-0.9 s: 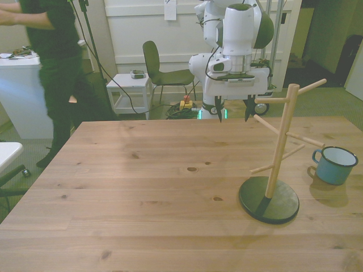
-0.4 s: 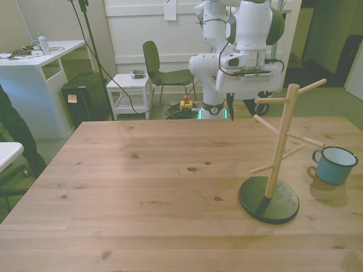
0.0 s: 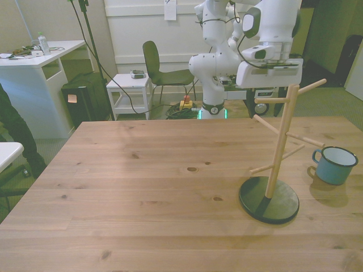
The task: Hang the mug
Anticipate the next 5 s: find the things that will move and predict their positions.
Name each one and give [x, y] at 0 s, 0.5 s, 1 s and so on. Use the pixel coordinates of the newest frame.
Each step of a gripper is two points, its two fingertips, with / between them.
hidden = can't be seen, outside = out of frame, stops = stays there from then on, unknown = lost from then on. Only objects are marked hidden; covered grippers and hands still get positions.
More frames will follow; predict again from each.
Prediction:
blue enamel mug: [335, 165] [335, 165] [335, 165] [335, 165] [335, 165] [334, 166] [332, 166] [330, 165] [326, 162] [328, 155] [329, 148]
gripper: [252, 116]/[274, 114] [296, 123]/[315, 122] [325, 135]/[343, 134] [336, 148]/[352, 146] [337, 156]/[352, 154] [336, 159]/[351, 157] [336, 161]/[346, 160] [337, 161]/[340, 161] [335, 160]/[335, 160] [331, 145]/[331, 145] [338, 143]/[338, 143]

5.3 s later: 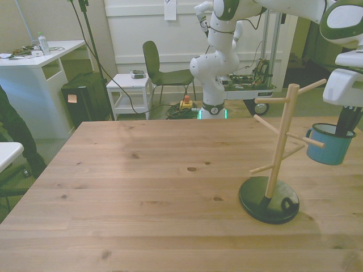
blue enamel mug: [330, 144] [341, 116] [351, 91] [352, 81] [348, 82] [344, 81] [336, 83] [328, 84] [316, 91] [301, 103] [298, 109]
gripper: [340, 141]/[340, 141] [357, 123]/[357, 123] outside outside outside outside [356, 77]/[356, 77] [346, 80]/[346, 80] [342, 83]/[342, 83] [344, 80]/[350, 81] [346, 68]/outside

